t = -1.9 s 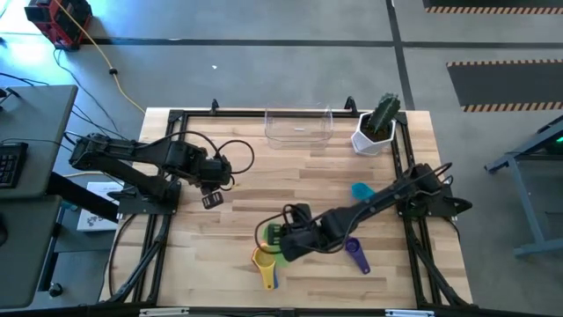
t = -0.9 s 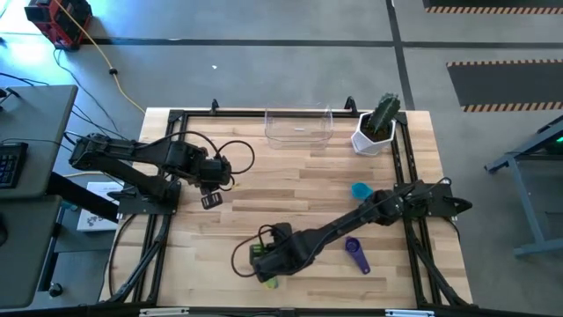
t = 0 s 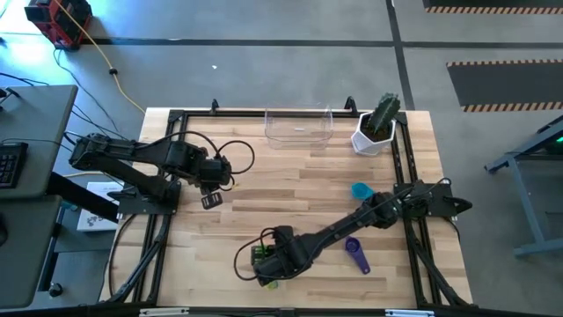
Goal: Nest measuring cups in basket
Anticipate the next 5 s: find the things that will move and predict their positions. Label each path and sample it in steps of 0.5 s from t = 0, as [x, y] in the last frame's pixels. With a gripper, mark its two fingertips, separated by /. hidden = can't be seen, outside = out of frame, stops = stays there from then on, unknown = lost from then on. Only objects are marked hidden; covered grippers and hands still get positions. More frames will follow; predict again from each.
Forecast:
robot's right gripper: [272, 253]/[276, 253] [272, 253]/[277, 253] [287, 244]/[292, 243] [293, 224]/[297, 220] [291, 209]/[293, 204] [307, 196]/[308, 191] [336, 191]/[338, 186] [348, 194]/[353, 188] [350, 195]/[356, 190] [348, 197]/[355, 192] [353, 197]/[354, 196]

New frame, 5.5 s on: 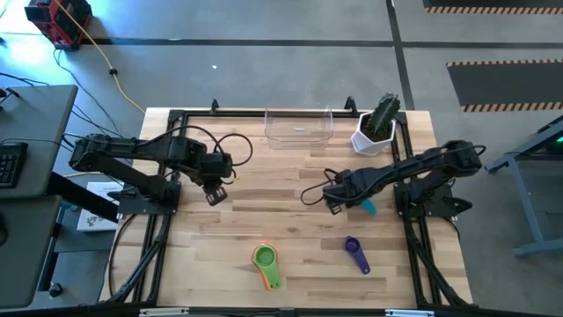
green measuring cup: [267, 265] [267, 265] [267, 265] [267, 265] [267, 265] [267, 265] [268, 265] [270, 263] [273, 259] [281, 244] [288, 232]
teal measuring cup: [362, 201] [336, 212] [310, 222] [296, 228] [300, 226] [304, 225] [305, 225] [306, 224] [306, 224] [305, 225] [302, 225]
yellow measuring cup: [265, 266] [265, 266] [265, 266] [265, 266] [265, 266] [265, 266] [265, 266] [267, 264] [269, 261] [278, 245] [285, 233]
orange-red measuring cup: [264, 264] [264, 264] [264, 264] [264, 264] [264, 264] [264, 264] [264, 264] [266, 263] [268, 259] [277, 244] [284, 232]
robot's left gripper: [215, 181]/[217, 185] [218, 179]/[221, 183] [218, 189]/[219, 193] [219, 207]/[219, 212] [235, 232]/[234, 237] [245, 251]/[242, 256] [250, 266]/[247, 270] [256, 273]/[252, 277] [262, 268]/[260, 273] [275, 247]/[274, 252] [273, 238]/[271, 243]
robot's right gripper: [348, 200]/[348, 200] [324, 205]/[324, 205] [303, 216]/[303, 216] [294, 223]/[294, 223] [296, 220]/[296, 220] [299, 221]/[299, 221] [301, 221]/[301, 221] [302, 220]/[302, 220] [301, 220]/[301, 220] stops

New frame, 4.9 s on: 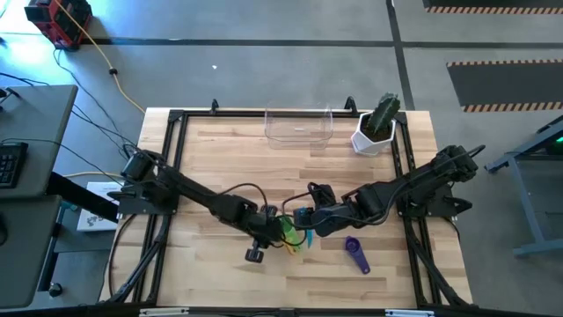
teal measuring cup: [304, 225] [293, 217] [290, 214] [289, 227] [287, 233] stops
robot's left gripper: [275, 239]/[273, 243] [256, 227]/[255, 232] [231, 205]/[229, 210] [224, 194]/[223, 199] stops
robot's right gripper: [299, 221]/[299, 221] [288, 214]/[288, 214] [281, 202]/[281, 202] [279, 225]/[279, 225] [277, 227]/[277, 227] [277, 226]/[277, 226] [276, 226]/[278, 225] [277, 225]/[281, 224] [301, 235]/[305, 233] [321, 245]/[325, 243] [342, 241]/[346, 238]

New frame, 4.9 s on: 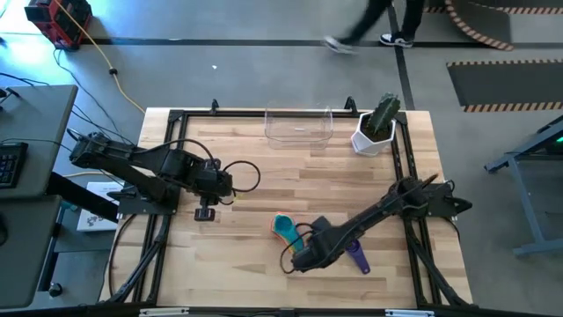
purple measuring cup: [356, 254] [356, 254] [356, 254] [356, 254] [356, 256] [343, 247] [323, 231] [305, 218] [297, 218] [290, 223] [288, 229]
robot's right gripper: [337, 244]/[341, 242] [339, 245]/[343, 243] [341, 250]/[347, 246] [342, 253]/[348, 248] [346, 255]/[351, 251] [341, 253]/[342, 253] [314, 236]/[314, 236] [297, 203]/[297, 203] [288, 193]/[288, 193] [283, 216]/[284, 216] [281, 229]/[281, 229]

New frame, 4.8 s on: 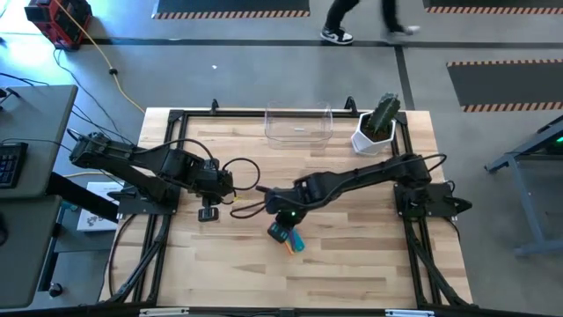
robot's left gripper: [222, 194]/[222, 199] [222, 194]/[222, 199] [222, 194]/[222, 199] [222, 194]/[222, 199] [230, 199]/[230, 203] [251, 202]/[251, 207] [269, 199]/[268, 205] [274, 215]/[273, 220] [274, 232]/[273, 236] [273, 242]/[271, 247] [275, 241]/[273, 246]
robot's right gripper: [280, 226]/[280, 226] [283, 230]/[283, 230] [284, 229]/[284, 228] [283, 231]/[284, 227] [293, 224]/[295, 220] [296, 200]/[299, 196] [306, 196]/[310, 192] [306, 220]/[310, 217] [306, 231]/[309, 229] [302, 236]/[305, 234] [300, 240]/[304, 238]

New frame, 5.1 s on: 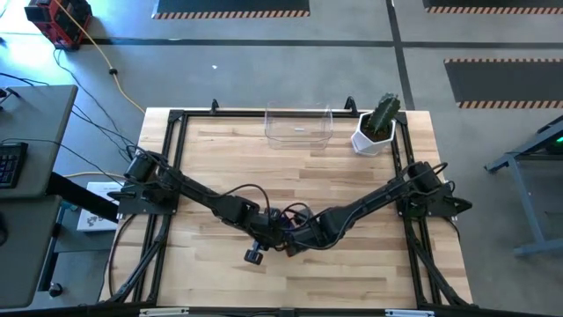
robot's left gripper: [276, 241]/[274, 245] [277, 240]/[276, 245] [273, 237]/[271, 241] [266, 218]/[265, 223] [239, 188]/[239, 193] [225, 183]/[225, 188] stops
robot's right gripper: [298, 241]/[302, 240] [296, 243]/[300, 241] [299, 241]/[303, 239] [294, 229]/[297, 226] [288, 223]/[292, 220] [285, 226]/[295, 219] [284, 235]/[298, 228] [286, 243]/[300, 236] [282, 246]/[296, 239] [283, 246]/[295, 241] [281, 250]/[294, 245]

